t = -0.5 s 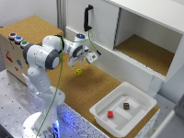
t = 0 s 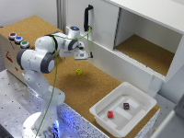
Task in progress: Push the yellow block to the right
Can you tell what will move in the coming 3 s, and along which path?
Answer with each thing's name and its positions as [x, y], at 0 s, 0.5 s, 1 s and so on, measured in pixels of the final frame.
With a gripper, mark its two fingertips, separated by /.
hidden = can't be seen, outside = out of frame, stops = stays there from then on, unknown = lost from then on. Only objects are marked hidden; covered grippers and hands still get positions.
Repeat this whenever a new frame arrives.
gripper: [78, 59]/[68, 60] [72, 55]/[63, 53] [72, 58]/[63, 54] [72, 64]/[68, 62] [74, 66]/[74, 66] [77, 69]/[77, 69] [78, 68]/[78, 68]

